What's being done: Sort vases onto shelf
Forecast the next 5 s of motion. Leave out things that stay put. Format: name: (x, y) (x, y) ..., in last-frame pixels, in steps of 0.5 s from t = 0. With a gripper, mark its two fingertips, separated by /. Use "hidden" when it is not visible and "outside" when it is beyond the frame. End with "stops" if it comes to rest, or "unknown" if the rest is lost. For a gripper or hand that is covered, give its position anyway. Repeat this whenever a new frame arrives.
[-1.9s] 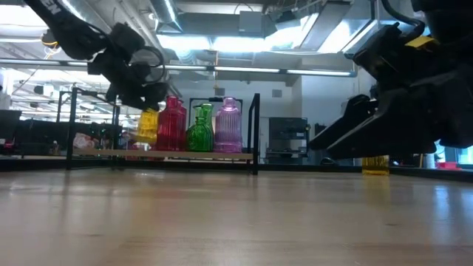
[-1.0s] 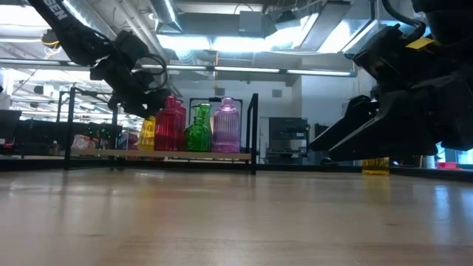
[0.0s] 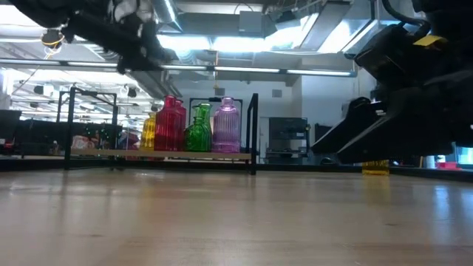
yellow ribbed glass vase: (375, 157) (375, 157) (375, 157) (375, 157) (375, 157) (375, 157) (374, 157) (370, 157) (366, 155) (352, 147) (313, 144)
robot's left gripper: (163, 71)/(173, 63) (184, 28)/(184, 9) (185, 16)/outside (190, 19)/outside (190, 21)/(188, 0) (190, 27)/(189, 7) (190, 27)/(189, 8) (190, 28)/(188, 9) (190, 28)/(188, 9) (190, 26)/(187, 5) (190, 26)/(187, 5)
robot's right gripper: (335, 159)/(313, 153) (339, 124)/(308, 143) (331, 60)/(318, 89) (345, 69)/(358, 68) (358, 107)/(374, 104) (358, 134)/(375, 131) (356, 140)/(373, 139) (361, 139)/(368, 139) (365, 139)/(365, 139) (356, 124)/(356, 124) (322, 114)/(322, 114)

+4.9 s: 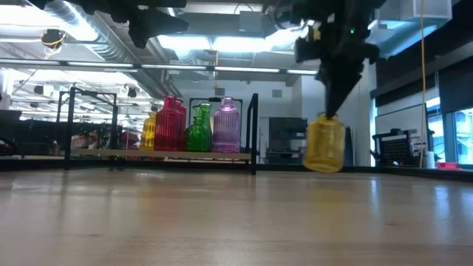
yellow ribbed glass vase: (325, 143) (265, 147) (251, 149) (256, 148) (264, 147) (270, 147) stops
robot's left gripper: (190, 26)/(187, 5) (189, 26)/(187, 5) (189, 25)/(186, 3) (189, 25)/(186, 3) (189, 25)/(186, 3) (189, 25)/(186, 3) (199, 29)/(196, 7) (243, 49)/(244, 29) (263, 92)/(273, 78) (273, 102)/(285, 91) (268, 117)/(279, 110)
robot's right gripper: (331, 116)/(331, 116) (284, 114)/(284, 114) (274, 118)/(273, 118) (275, 110)/(275, 110) (279, 110)/(278, 110) (277, 112)/(273, 109) (308, 69)/(295, 75) (368, 121)/(353, 125) (381, 148)/(365, 151) (382, 156)/(366, 157) (382, 155)/(365, 157)

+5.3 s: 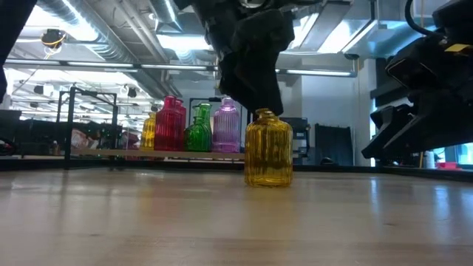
yellow ribbed glass vase: (269, 149) (270, 149) (239, 126) (209, 103) (176, 93) (142, 87) (128, 88) (140, 99) (142, 116) (143, 132) (145, 132)
robot's left gripper: (269, 122)/(280, 115) (271, 125)/(280, 118) (270, 121)/(277, 116) (227, 81)/(232, 72) (169, 50)/(173, 43) (128, 50)/(135, 45) (132, 74)/(143, 73) (137, 85)/(148, 84) (145, 104)/(155, 106) (144, 115)/(155, 118) (144, 116)/(158, 119)

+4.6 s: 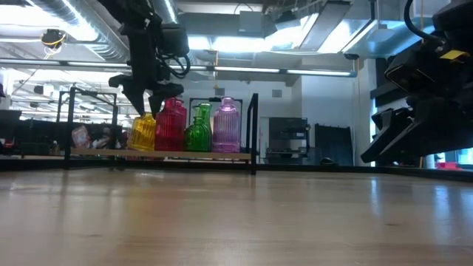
robot's left gripper: (145, 116)/(156, 119) (143, 116)/(158, 119) (143, 102)/(159, 103) (162, 74)/(176, 69) (202, 28)/(212, 16) (223, 31)/(225, 13) (217, 20)/outside (216, 24)/(212, 2) (219, 27)/(216, 8) (222, 27)/(220, 8) (222, 27)/(220, 8)
robot's right gripper: (379, 161)/(364, 161) (379, 161)/(364, 161) (379, 160)/(364, 160) (377, 155)/(362, 157) (414, 140)/(392, 144) outside outside outside outside outside outside

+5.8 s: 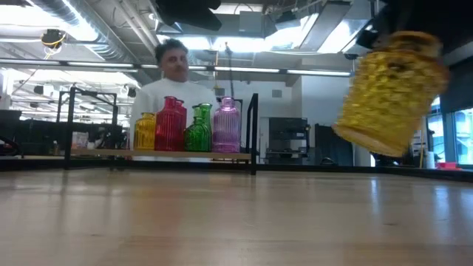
yellow diamond-patterned glass vase: (392, 95) (363, 126) (366, 141) (359, 139) (362, 143) (365, 147) (365, 147) (365, 147) (364, 147) (350, 146) (344, 146)
robot's left gripper: (221, 27)/(220, 7) (219, 26)/(217, 4) (218, 23)/outside (218, 23)/outside (218, 22)/outside (235, 9)/outside (305, 24)/outside (340, 81)/(363, 58) (334, 113)/(360, 96) (328, 118)/(354, 99) (327, 118)/(348, 104)
robot's right gripper: (399, 71)/(396, 73) (362, 98)/(360, 99) (361, 111)/(357, 112) (356, 108)/(344, 112) (356, 88)/(343, 95) (432, 18)/(407, 34) outside/(453, 99) (441, 129)/(424, 131) (440, 138)/(424, 139) (436, 136)/(421, 137) (431, 134)/(417, 134)

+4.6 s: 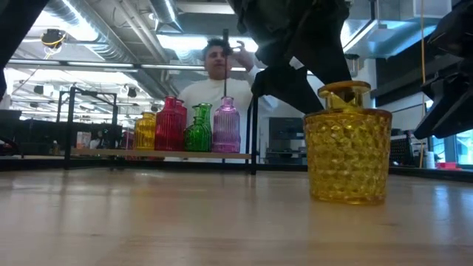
yellow diamond-patterned glass vase: (347, 146) (344, 146) (334, 144) (274, 123) (188, 99) (146, 89) (136, 99) (137, 118) (142, 127) stops
robot's left gripper: (327, 119)/(352, 100) (329, 117)/(346, 104) (335, 110)/(340, 106) (289, 77)/(292, 74) (204, 69)/(204, 66) (140, 62)/(142, 59) (136, 76)/(139, 75) (139, 102)/(142, 101) (141, 106)/(144, 106) stops
robot's right gripper: (435, 135)/(420, 136) (431, 133)/(417, 134) (431, 134)/(417, 134) (431, 133)/(417, 134) (431, 145)/(417, 145) (430, 153)/(417, 152) (430, 152)/(417, 152) (430, 153)/(417, 152) (426, 151)/(414, 150) stops

